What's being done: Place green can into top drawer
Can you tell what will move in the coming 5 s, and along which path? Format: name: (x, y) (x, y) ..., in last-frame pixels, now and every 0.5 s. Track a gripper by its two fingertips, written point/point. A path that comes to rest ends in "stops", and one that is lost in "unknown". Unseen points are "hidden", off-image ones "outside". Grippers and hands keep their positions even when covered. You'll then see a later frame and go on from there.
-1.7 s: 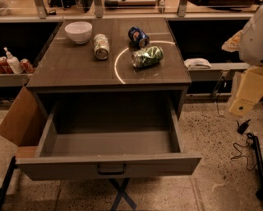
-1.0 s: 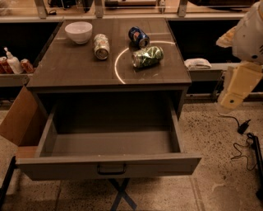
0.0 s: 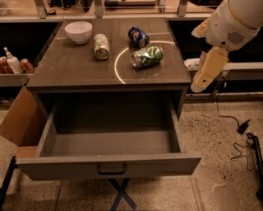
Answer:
robot gripper with yellow fingers: (195, 90)/(192, 34) (189, 84)/(187, 31) (182, 79)/(179, 30) (174, 75)/(170, 30) (166, 71)/(161, 30) (160, 70)/(155, 30) (155, 71)/(149, 32) (151, 71)/(145, 38) (148, 68)/(143, 49) (148, 65)/(144, 47) (150, 66)/(147, 45)

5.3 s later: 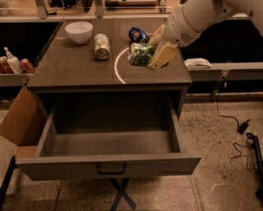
green can: (148, 56) (146, 64) (144, 69) (140, 79) (133, 93) (128, 103) (126, 111) (124, 119) (123, 122) (123, 122) (122, 124)
robot gripper with yellow fingers: (150, 68)/(148, 44) (149, 77)/(146, 52) (146, 82)/(144, 57) (141, 92)/(139, 66) (134, 106)/(132, 80) (129, 115)/(127, 91) (127, 123)/(126, 100) (125, 130)/(124, 108) (124, 132)/(124, 112) stops

